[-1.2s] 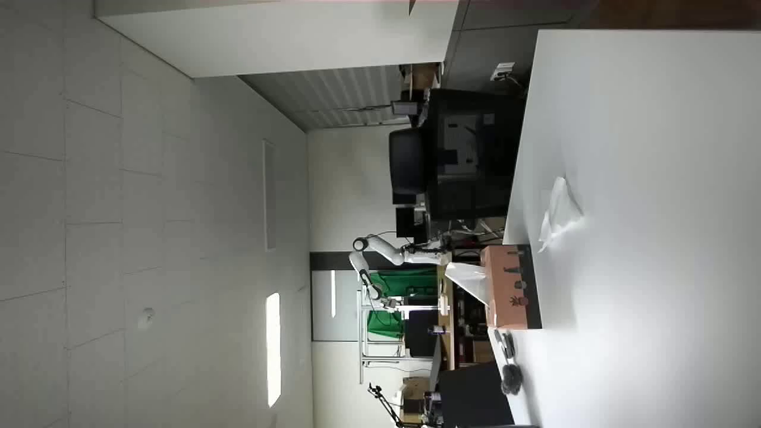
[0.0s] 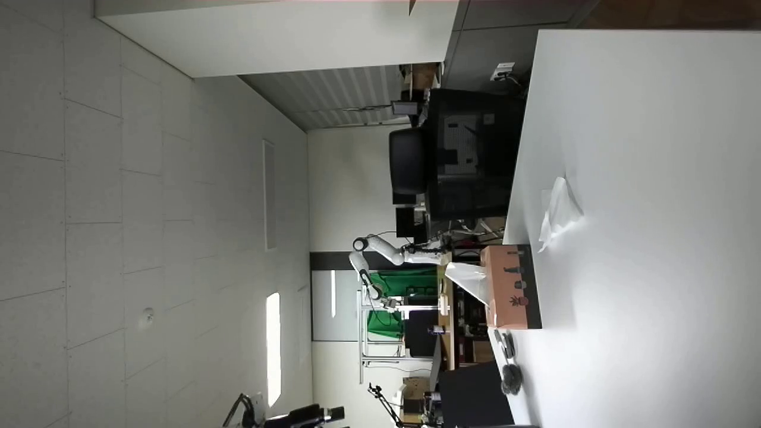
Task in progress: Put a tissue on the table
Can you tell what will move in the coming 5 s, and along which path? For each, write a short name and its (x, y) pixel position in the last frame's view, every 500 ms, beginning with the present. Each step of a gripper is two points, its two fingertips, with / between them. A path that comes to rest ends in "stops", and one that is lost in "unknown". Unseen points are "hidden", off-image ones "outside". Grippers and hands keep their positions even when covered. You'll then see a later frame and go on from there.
black robot gripper: (344, 413)/(348, 427) (392, 333)/(398, 349) (422, 294)/(425, 301) (429, 283)/(431, 289) (432, 277)/(434, 283) (435, 271)/(436, 277) (435, 267)/(436, 280) (442, 267)/(442, 283) (450, 268)/(451, 284) (458, 268)/(462, 284) (455, 270)/(459, 281)

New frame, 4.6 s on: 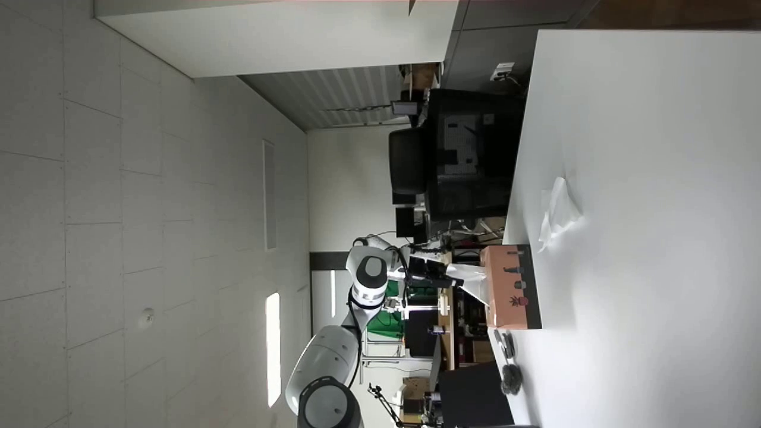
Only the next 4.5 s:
white tissue: (471, 281) (470, 281) (467, 279) (449, 260) (435, 220) (476, 235) (512, 263) (540, 256) (552, 243) (564, 229)
black robot gripper: (459, 267)/(464, 284) (455, 270)/(457, 280) (446, 270)/(447, 273) (415, 249)/(416, 253) (407, 223)/(407, 226) (447, 231)/(448, 235) (472, 254)/(472, 257) (492, 246)/(491, 252) (484, 234)/(481, 250) (476, 222)/(470, 249)

